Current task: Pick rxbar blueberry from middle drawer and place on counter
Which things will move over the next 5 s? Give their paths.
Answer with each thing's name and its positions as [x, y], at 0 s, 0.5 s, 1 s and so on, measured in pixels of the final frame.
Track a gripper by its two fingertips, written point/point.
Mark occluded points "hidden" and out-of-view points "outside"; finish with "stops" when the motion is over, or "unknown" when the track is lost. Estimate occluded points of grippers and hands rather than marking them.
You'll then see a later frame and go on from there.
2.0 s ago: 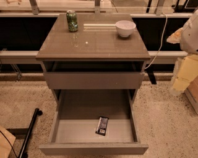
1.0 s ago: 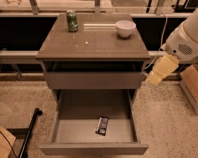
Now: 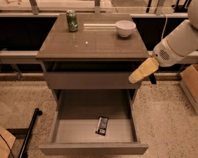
robot gripper with yellow fingers: [131, 81]/[161, 59] [120, 83]/[151, 70] [116, 85]/[147, 77] [113, 86]/[144, 81] [108, 88]/[140, 85] [100, 92]/[131, 93] [93, 96]/[123, 101] [93, 96]/[124, 103] [91, 98]/[121, 106] [91, 100]/[119, 109] [92, 102]/[119, 113]

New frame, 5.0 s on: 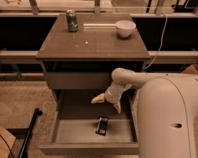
dark blue rxbar snack bar: [102, 126] [102, 126] [102, 126] [102, 126] [102, 126] [102, 126] [102, 126] [103, 126] [101, 125] [103, 125] [106, 123]
robot gripper with yellow fingers: [92, 102]/[119, 113] [86, 108]/[114, 116] [85, 112]/[112, 120] [86, 114]/[113, 124] [87, 117]/[113, 128] [91, 120]/[113, 128] [96, 124]/[112, 128] [98, 124]/[109, 127] [97, 123]/[105, 127] [99, 122]/[108, 126] [102, 121]/[110, 125]

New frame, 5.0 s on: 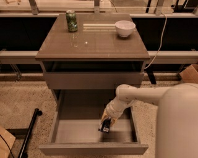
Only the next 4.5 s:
dark blue rxbar snack bar: [106, 123] [116, 118] [124, 98] [132, 70] [139, 42] [137, 40] [130, 36] [122, 37] [114, 41] [109, 45]
robot gripper with yellow fingers: [102, 121]/[110, 125] [112, 115]/[120, 120] [120, 95]/[128, 100] [127, 69]/[135, 73] [134, 42]/[142, 45] [132, 41]/[140, 44] [126, 36]/[134, 39] [118, 38]/[125, 40] [109, 37]/[120, 42] [104, 36]/[118, 43]

